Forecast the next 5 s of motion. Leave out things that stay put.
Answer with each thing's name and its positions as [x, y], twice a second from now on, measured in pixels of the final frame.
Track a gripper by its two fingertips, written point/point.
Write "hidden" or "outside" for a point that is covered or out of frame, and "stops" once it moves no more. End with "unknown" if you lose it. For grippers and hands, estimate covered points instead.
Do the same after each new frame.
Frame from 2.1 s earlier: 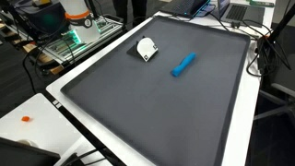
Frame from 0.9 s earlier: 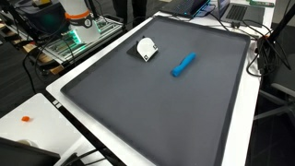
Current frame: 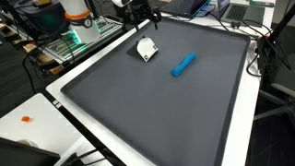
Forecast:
white dough scraper: [147, 49] [147, 49] [147, 49] [148, 48] [150, 49] [152, 43] [155, 37] [158, 31] [167, 26] [175, 22] [178, 23]
gripper: [139, 30]/[156, 29] [139, 37]/[156, 37] [140, 40]/[156, 41] [144, 44]/[154, 44] [151, 45]/[152, 45] [154, 44]/[154, 44] [156, 39]/[156, 39] [157, 27]/[158, 26] [165, 17]/[166, 17] [172, 20]/[173, 20] [175, 21]/[175, 21]

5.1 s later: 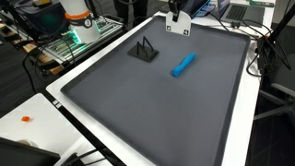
white dough scraper: [178, 23] [184, 23] [190, 30] [193, 36] [195, 42] [197, 48] [197, 50] [196, 51] [195, 52] [193, 51] [191, 51]
gripper: [175, 21]/[175, 21] [181, 21]/[181, 21] [187, 28]/[187, 28] [190, 38]/[190, 37] [192, 44]/[192, 44] [193, 47]/[194, 46] [194, 48]/[194, 48] [193, 49]/[193, 49] [192, 50]/[192, 50] [190, 50]/[190, 49] [188, 49]/[188, 49]

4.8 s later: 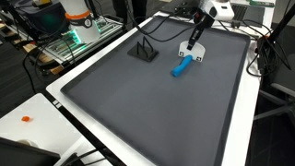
white dough scraper: [192, 51] [189, 50] [188, 49] [193, 43] [194, 44] [194, 47] [193, 50] [192, 53] [192, 55] stops
gripper: [189, 49]/[189, 49] [186, 48]/[187, 47] [186, 47]/[186, 46] [190, 41]/[191, 41] [191, 41]/[192, 41] [190, 45]/[191, 45] [189, 49]/[189, 49] [188, 51]/[189, 51] [189, 53]/[189, 52] stops

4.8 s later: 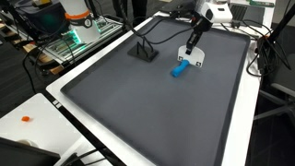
white dough scraper: [191, 56] [189, 55] [187, 55] [185, 54] [186, 51] [188, 49] [188, 50] [188, 52] [188, 56] [188, 58] [187, 59]
gripper: [188, 54]/[188, 54] [186, 53]/[186, 53] [182, 52]/[182, 52] [181, 52]/[182, 52] [182, 49]/[183, 48] [185, 45]/[185, 45] [185, 46]/[185, 46] [184, 50]/[184, 50] [184, 54]/[185, 54] [185, 56]/[185, 56] [184, 58]/[184, 57]

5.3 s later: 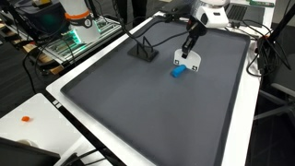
white dough scraper: [187, 60] [182, 58] [179, 56] [179, 52] [181, 51] [184, 54] [184, 58] [184, 61] [183, 62] [180, 63] [176, 63]
gripper: [184, 58]/[184, 57] [180, 57]/[180, 56] [175, 54]/[175, 53] [176, 50]/[176, 49] [177, 48]/[178, 48] [180, 52]/[180, 51] [181, 56]/[181, 56] [181, 59]/[181, 59] [180, 60]/[180, 60] [178, 61]/[178, 61] [173, 61]/[173, 61]

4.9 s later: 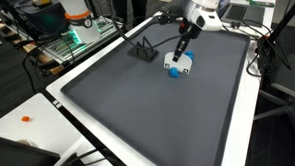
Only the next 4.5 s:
white dough scraper: [178, 63] [171, 62] [170, 54] [171, 40] [167, 33] [160, 35] [155, 40] [151, 43] [151, 45] [151, 47]
gripper: [175, 61]/[175, 61] [168, 60]/[168, 60] [167, 52]/[167, 51] [168, 35]/[169, 35] [165, 26]/[166, 26] [159, 30]/[160, 30] [155, 34]/[155, 34] [152, 38]/[153, 38] [152, 41]/[153, 41] [152, 43]/[153, 43]

